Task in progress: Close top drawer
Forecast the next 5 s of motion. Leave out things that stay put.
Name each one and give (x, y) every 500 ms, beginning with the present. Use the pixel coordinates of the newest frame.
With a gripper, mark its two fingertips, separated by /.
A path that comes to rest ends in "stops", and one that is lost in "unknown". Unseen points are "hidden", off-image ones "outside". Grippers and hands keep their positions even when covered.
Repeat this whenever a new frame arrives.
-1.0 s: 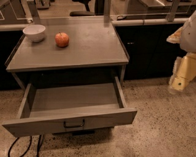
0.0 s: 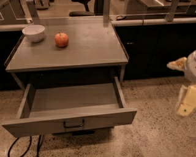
grey top drawer: (72, 103) (72, 103) (72, 103) (72, 103) (72, 103) (72, 103) (72, 102) (73, 96) (73, 91) (73, 91) (73, 88)
robot gripper: (168, 65)/(181, 115) (159, 97)/(178, 142) (144, 122)/(168, 156) (130, 127)/(156, 156) (130, 126)/(156, 156) (129, 120)/(152, 156) (128, 116)/(147, 152) (117, 111)/(136, 146) (107, 105)/(124, 140) (108, 105)/(124, 138) (109, 103)/(125, 131)

